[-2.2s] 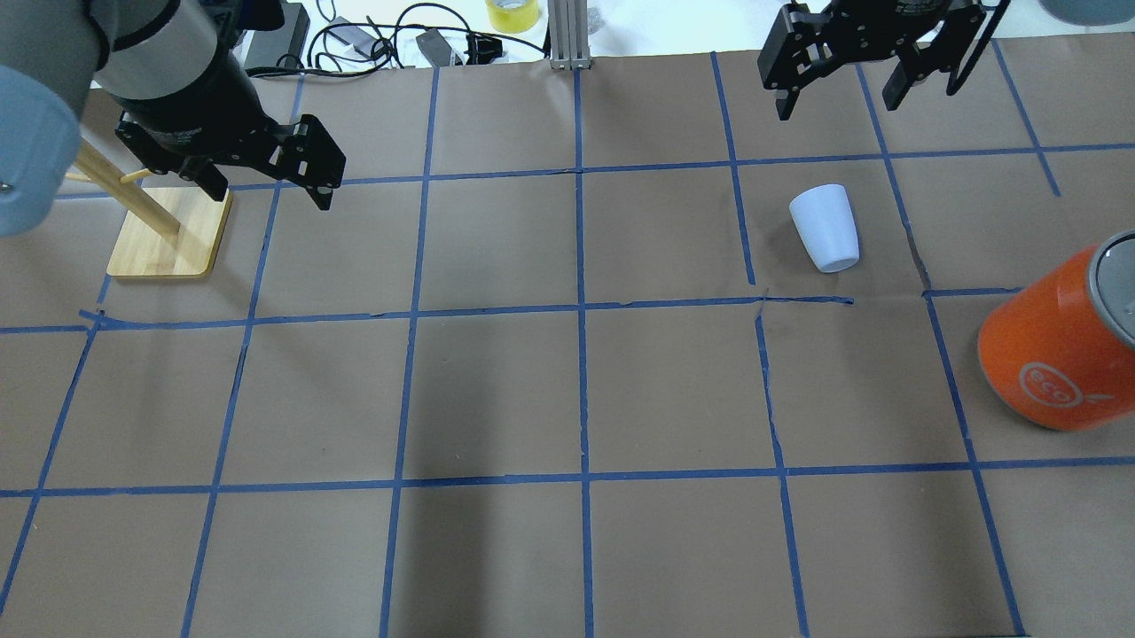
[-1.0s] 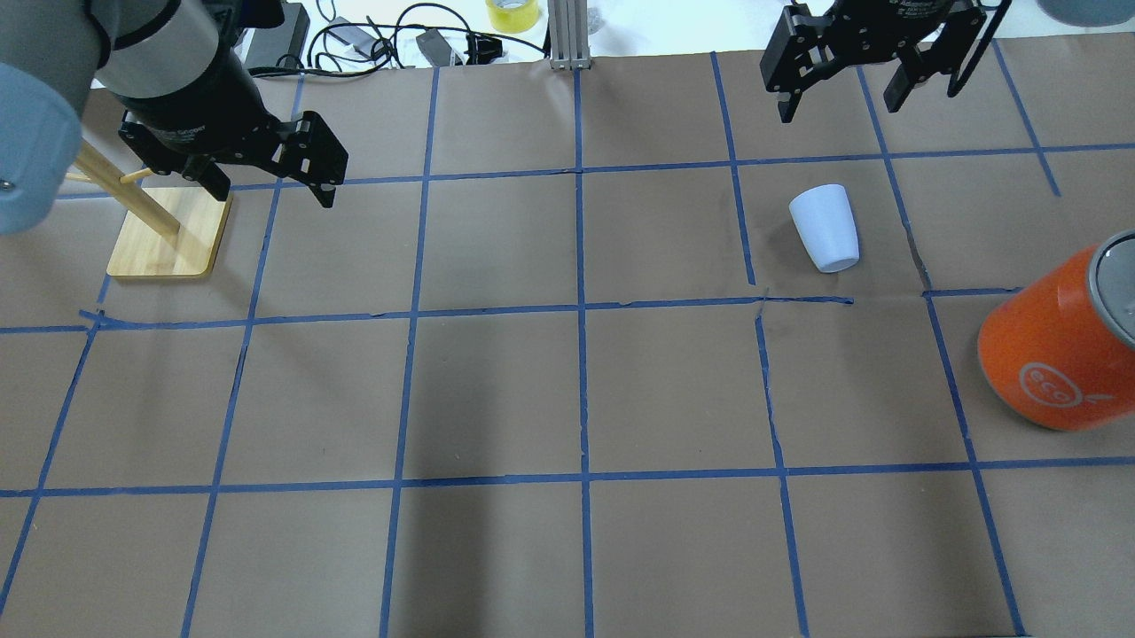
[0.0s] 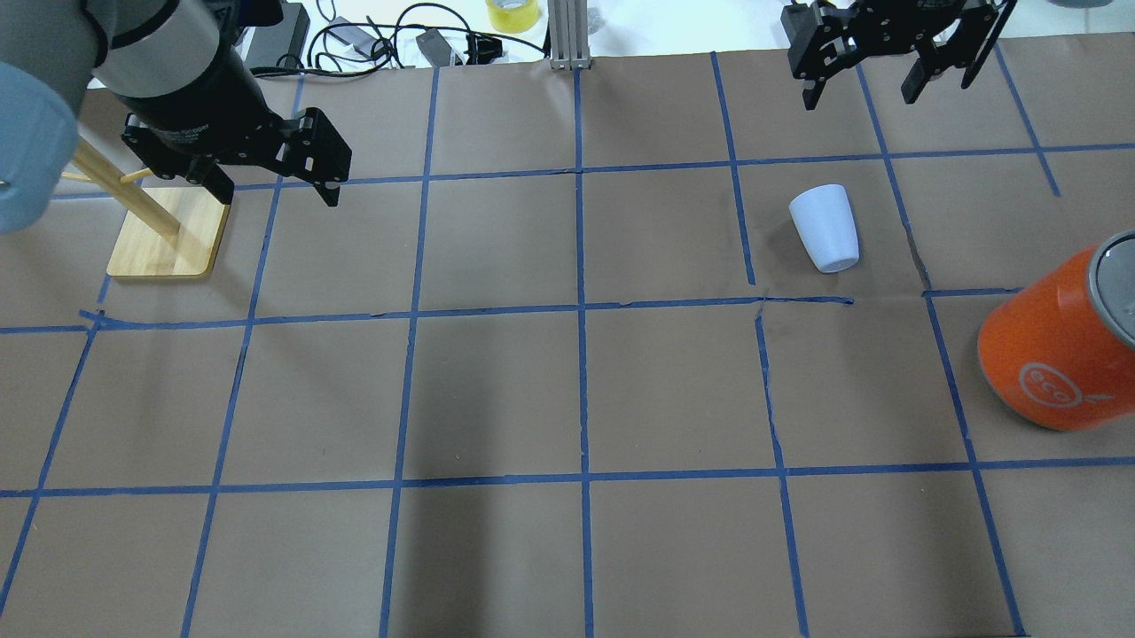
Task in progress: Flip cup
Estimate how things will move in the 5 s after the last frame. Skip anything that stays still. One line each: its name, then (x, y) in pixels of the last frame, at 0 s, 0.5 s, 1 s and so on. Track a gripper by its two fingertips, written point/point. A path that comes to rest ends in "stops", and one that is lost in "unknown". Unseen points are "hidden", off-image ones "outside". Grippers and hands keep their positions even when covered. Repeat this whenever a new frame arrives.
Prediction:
pale blue cup: (825, 229) (825, 229) (825, 229) (825, 229) (826, 227) (785, 216) (692, 216) (577, 229) (557, 254) (550, 268) (546, 273)
robot's right gripper: (811, 102)/(902, 96) (799, 153)/(870, 145) (802, 211)/(863, 199) (800, 233)/(857, 219) (800, 234)/(848, 223) (760, 225)/(805, 210) (645, 221)/(684, 193) (575, 253)/(593, 209) (563, 278)/(559, 232) (553, 288)/(545, 242) (549, 297)/(540, 252)

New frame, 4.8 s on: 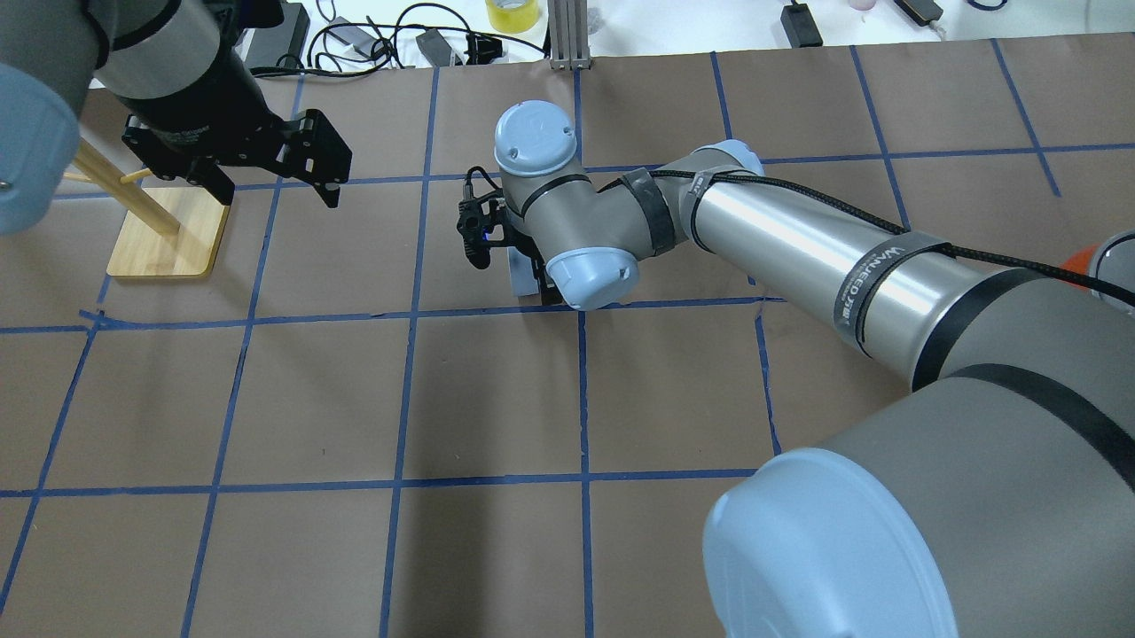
pale blue cup: (546, 273) (546, 274) (545, 275) (544, 276) (544, 276) (544, 276) (544, 276) (544, 276) (544, 276) (538, 264) (533, 253)
robot's left gripper: (236, 197)/(331, 198) (236, 197)/(331, 198) (236, 197)/(331, 198) (248, 188)/(341, 187) (296, 196)/(375, 182) (381, 216)/(440, 193) (447, 247)/(491, 215) (482, 267)/(517, 234) (505, 274)/(536, 239) (527, 274)/(548, 250) (538, 250)/(541, 246)
robot's right gripper: (549, 292)/(541, 247) (547, 303)/(539, 257) (544, 291)/(534, 235) (566, 268)/(560, 203) (647, 233)/(664, 160) (710, 190)/(773, 128) (713, 163)/(810, 144) (744, 141)/(843, 138) (772, 141)/(871, 142) stops

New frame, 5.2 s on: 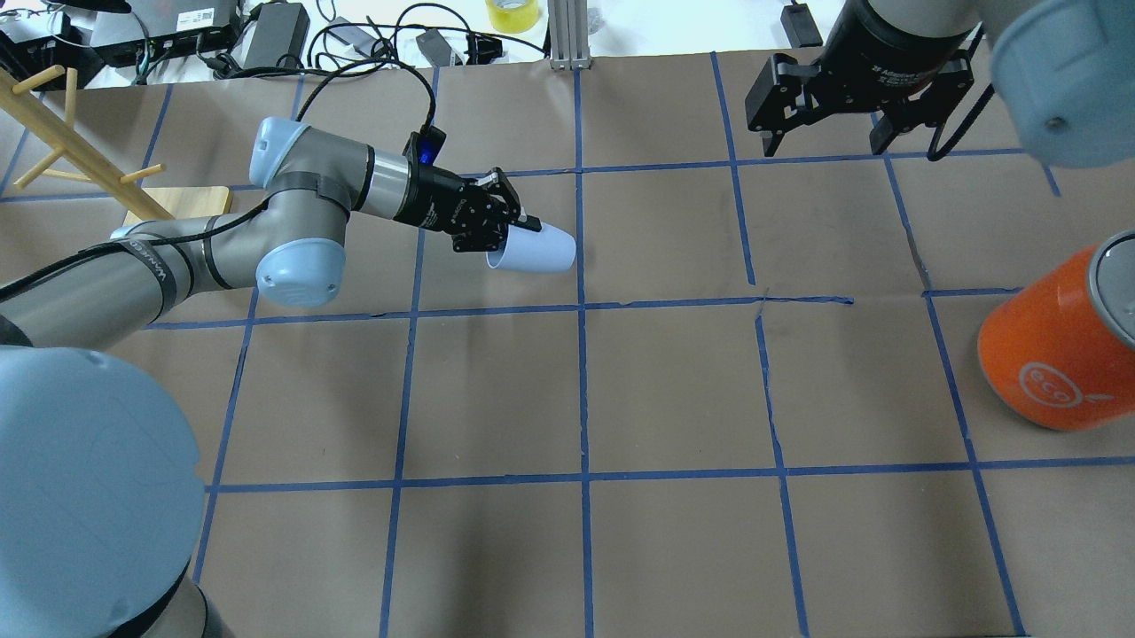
pale blue cup: (530, 248) (469, 236) (408, 223) (347, 211) (323, 209) (325, 200) stops
robot's left gripper: (535, 231)/(539, 227) (512, 186)/(516, 181) (447, 187)/(452, 184) (369, 206)/(374, 206) (337, 203)/(342, 203) (342, 202)/(347, 203) (348, 206)/(353, 207) (325, 189)/(366, 199) (300, 166)/(371, 171) (271, 176)/(359, 170) (232, 184)/(330, 177)

